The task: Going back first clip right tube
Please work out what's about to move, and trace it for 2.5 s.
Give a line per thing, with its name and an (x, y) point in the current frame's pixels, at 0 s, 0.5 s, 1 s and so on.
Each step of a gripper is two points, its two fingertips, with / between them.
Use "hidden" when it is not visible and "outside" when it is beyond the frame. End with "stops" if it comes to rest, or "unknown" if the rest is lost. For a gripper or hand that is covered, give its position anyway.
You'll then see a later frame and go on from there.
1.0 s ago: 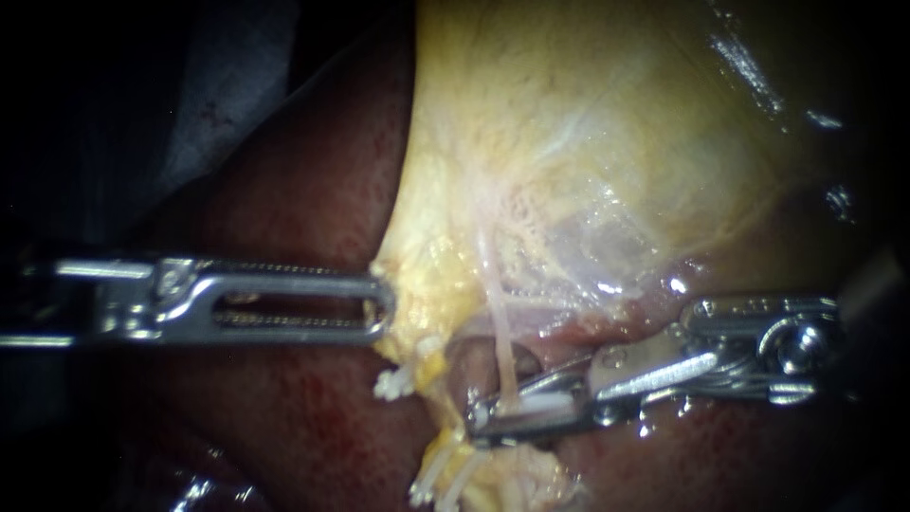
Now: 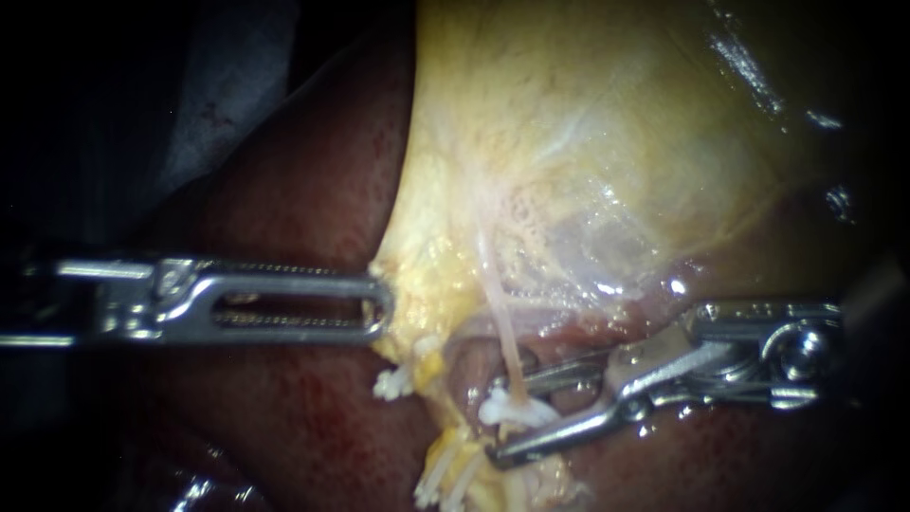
white surgical clip: (518, 410) (520, 417) (525, 417) (530, 417) (535, 417) (539, 417)
left gripper: (391, 310)/(384, 302) (390, 307)/(382, 299) (388, 306)/(381, 297) (412, 312)/(404, 304) (435, 318)/(428, 310) (454, 323)/(446, 316)
right gripper: (492, 455)/(498, 388) (536, 431)/(522, 356) (624, 350)/(611, 263) (628, 337)/(615, 248) (631, 324)/(619, 234) (634, 314)/(621, 222)

